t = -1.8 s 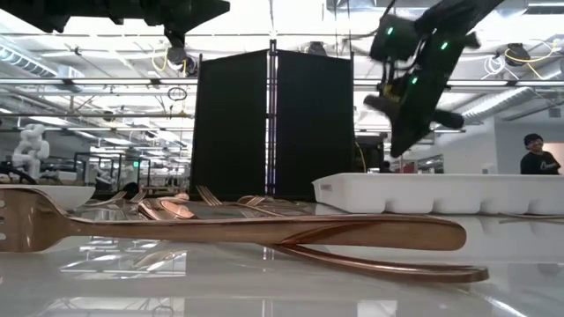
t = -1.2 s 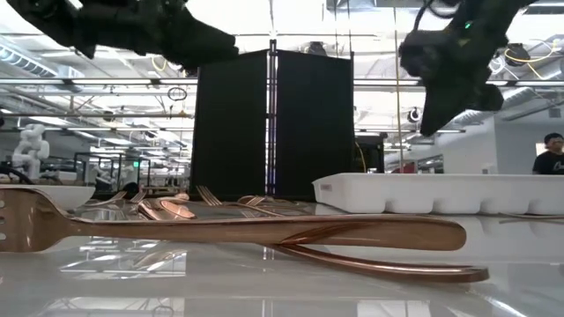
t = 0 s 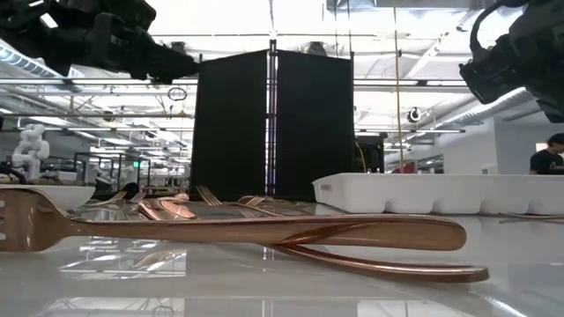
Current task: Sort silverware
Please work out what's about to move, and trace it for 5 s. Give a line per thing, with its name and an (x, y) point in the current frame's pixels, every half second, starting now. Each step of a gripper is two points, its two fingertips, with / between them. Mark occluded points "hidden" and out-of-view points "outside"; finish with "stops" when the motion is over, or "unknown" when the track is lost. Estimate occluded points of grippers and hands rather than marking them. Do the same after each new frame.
slim copper utensil: (545, 217) (545, 217) (545, 217) (545, 217) (545, 217) (544, 217) (528, 202) (471, 127) (422, 74) (409, 111) (408, 159)
robot's left gripper: (200, 66)/(192, 61) (201, 61)/(192, 53) (202, 63)/(191, 56) (201, 67)/(190, 60) (201, 67)/(190, 60) (201, 67)/(190, 60) (201, 67)/(190, 59) (201, 66)/(191, 59) (202, 62)/(192, 55) (204, 50)/(195, 40) (208, 40)/(201, 30)
robot's right gripper: outside outside outside outside outside outside outside (545, 128)/(545, 128) (385, 61)/(385, 61) (362, 104)/(362, 104) (405, 156)/(404, 156)

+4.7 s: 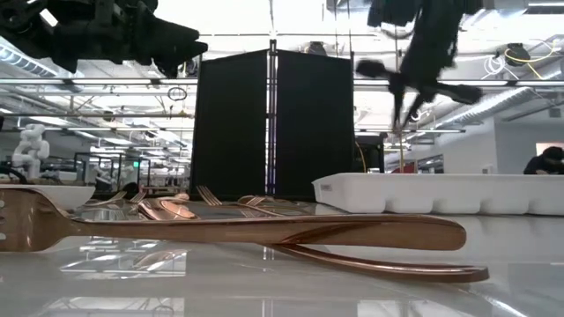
slim copper utensil: (404, 126) (408, 165) (409, 174) hidden hidden hidden hidden hidden hidden hidden hidden
robot's left gripper: (206, 45)/(197, 35) (208, 41)/(202, 31) (208, 41)/(202, 32) (208, 42)/(202, 33) (208, 40)/(202, 30) (206, 30)/(199, 20) (205, 20)/(196, 10) (203, 10)/outside (207, 45)/(205, 38) (203, 63)/(204, 59) (203, 63)/(204, 59)
robot's right gripper: (394, 135)/(393, 135) (409, 168)/(409, 168) (417, 188)/(416, 188) (423, 189)/(411, 190) (378, 149)/(366, 146) (280, 94)/(284, 101) (250, 166)/(259, 170) (234, 193)/(246, 195) (236, 202)/(247, 202) (234, 214)/(246, 214) (240, 210)/(242, 210)

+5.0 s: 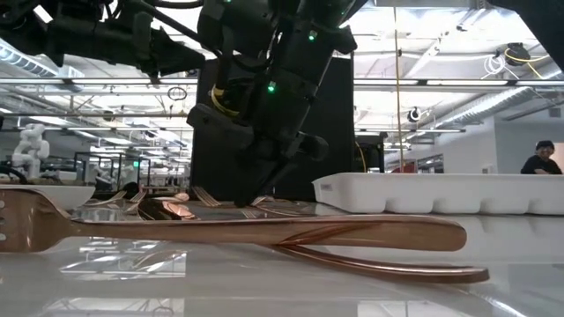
copper fork: (241, 204) (241, 204) (241, 204) (243, 204) (251, 203) (268, 187) (332, 137) (393, 165) hidden hidden hidden
robot's right gripper: (240, 210)/(242, 210) (242, 174)/(248, 175) (245, 198)/(266, 197) (249, 224)/(271, 222) (260, 220)/(261, 219) (261, 188)/(262, 188) (338, 142)/(339, 142) (411, 170)/(412, 169) (409, 183)/(410, 183) (409, 184)/(413, 183) (407, 184)/(416, 182)

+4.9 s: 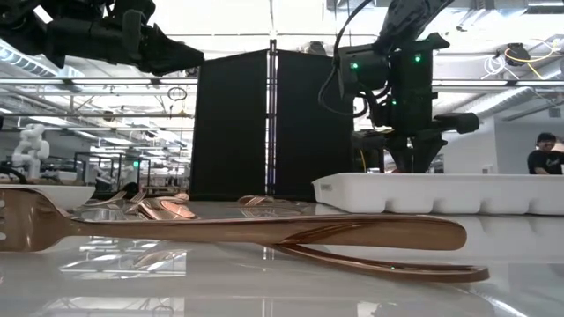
copper utensil: (271, 203) (271, 203) (271, 203) (271, 203) (271, 203) (271, 203) (271, 203) (271, 203) (264, 203) stops
robot's left gripper: (203, 60)/(202, 56) (204, 60)/(202, 56) (203, 65)/(202, 61) (201, 83)/(198, 76) (204, 92)/(200, 86) (199, 109)/(198, 107) stops
robot's right gripper: (407, 184)/(416, 182) (371, 153)/(380, 153) (306, 127)/(313, 130) (267, 129)/(274, 131) (252, 141)/(255, 141) (250, 149)/(251, 148) (253, 166)/(255, 164) (263, 186)/(264, 182) (269, 208)/(267, 202) (259, 189)/(258, 183) (259, 188)/(258, 184)

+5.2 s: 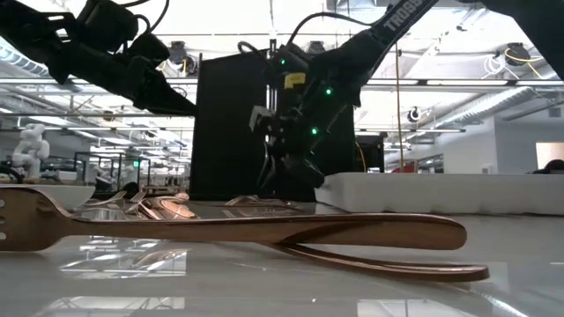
copper utensil: (260, 203) (248, 197) (240, 190) hidden hidden hidden hidden hidden hidden hidden hidden
copper fork: (137, 201) (137, 201) (137, 201) (137, 201) (137, 201) (137, 201) (137, 201) (137, 201) (132, 203) (141, 199) (154, 192)
robot's left gripper: (198, 112)/(196, 109) (198, 113)/(196, 110) (197, 113)/(196, 110) (183, 90)/(182, 86) (169, 66)/(168, 58) (169, 64)/(169, 56) (150, 94)/(158, 92) (120, 100)/(132, 103) (129, 95)/(141, 96) stops
robot's right gripper: (259, 194)/(257, 189) (250, 214)/(248, 210) (210, 163)/(210, 163) (200, 130)/(200, 130) (267, 85)/(267, 85) (237, 121)/(237, 121) (147, 153)/(154, 155) (128, 185)/(138, 186) (123, 208)/(133, 207) (138, 222)/(139, 222) (149, 175)/(149, 175)

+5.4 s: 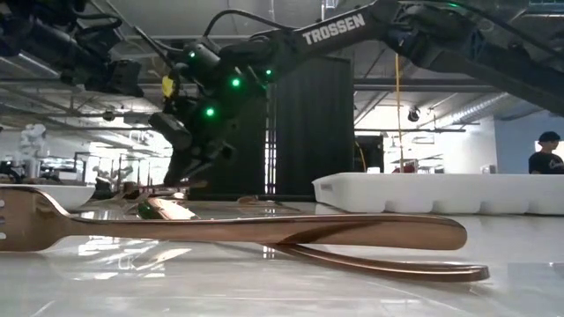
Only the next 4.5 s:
copper fork: (164, 188) (200, 169) (241, 143) (351, 127) (416, 146) hidden hidden hidden hidden hidden
robot's left gripper: (132, 95)/(143, 96) (132, 96)/(142, 98) (131, 100)/(142, 101) (142, 107)/(150, 106) (148, 103)/(156, 99) (149, 102)/(157, 99) (150, 102)/(157, 98) (150, 102)/(158, 98) (152, 101)/(159, 97) (158, 98)/(162, 93)
robot's right gripper: (167, 182)/(167, 182) (200, 176)/(200, 176) (246, 139)/(246, 139) (354, 110)/(354, 110) (429, 149)/(429, 149) (429, 175)/(429, 175) (420, 191)/(422, 189) (409, 167)/(417, 161) (380, 124)/(388, 119) (280, 102)/(289, 103)

